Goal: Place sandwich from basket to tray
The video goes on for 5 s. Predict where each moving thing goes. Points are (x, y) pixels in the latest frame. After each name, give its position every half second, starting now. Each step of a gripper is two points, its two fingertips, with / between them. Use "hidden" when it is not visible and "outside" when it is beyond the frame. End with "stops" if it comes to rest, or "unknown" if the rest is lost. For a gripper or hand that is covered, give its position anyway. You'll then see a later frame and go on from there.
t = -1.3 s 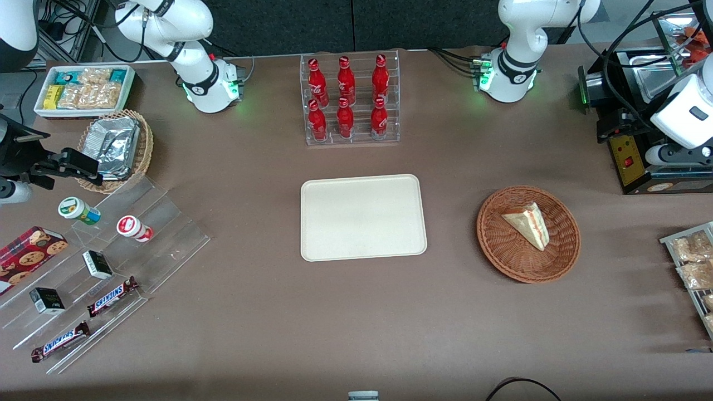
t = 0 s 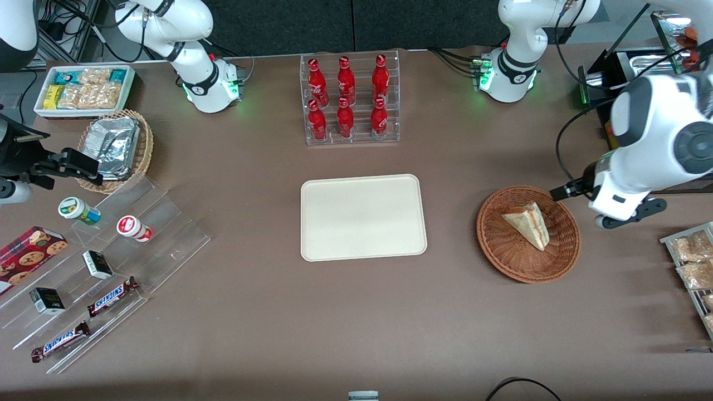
triangular wrapped sandwich: (529, 225) (529, 225) (529, 225) (529, 225) (529, 225) (531, 222) (532, 211) (479, 205) (421, 208) (389, 214) (377, 216)
gripper: (555, 196)/(589, 182) (530, 211)/(556, 193) (522, 215)/(548, 198) (517, 219)/(541, 203) (518, 221)/(534, 210) (524, 218)/(530, 214) (528, 196)/(533, 194) (470, 183)/(475, 181) (412, 188)/(417, 187) (381, 198)/(386, 198) (373, 203)/(378, 202)

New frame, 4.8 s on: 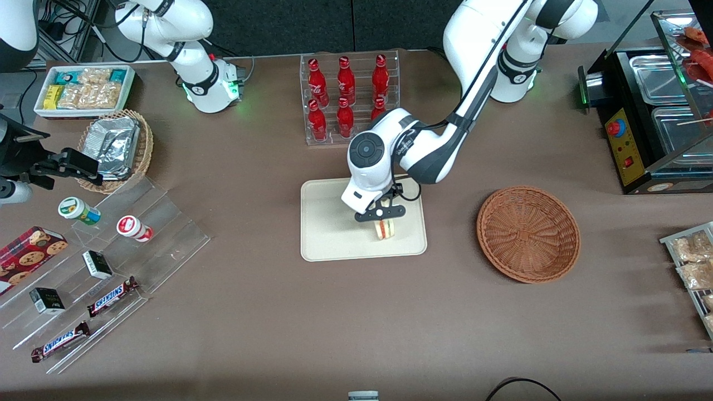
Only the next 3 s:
triangular wrapped sandwich: (382, 217) (372, 214) (367, 207) stops
gripper: (377, 203)/(382, 202) (368, 200)/(373, 200) (363, 194)/(368, 193) (361, 195)/(371, 194) (351, 193)/(381, 188) (418, 178)/(455, 164) (512, 172)/(554, 163)

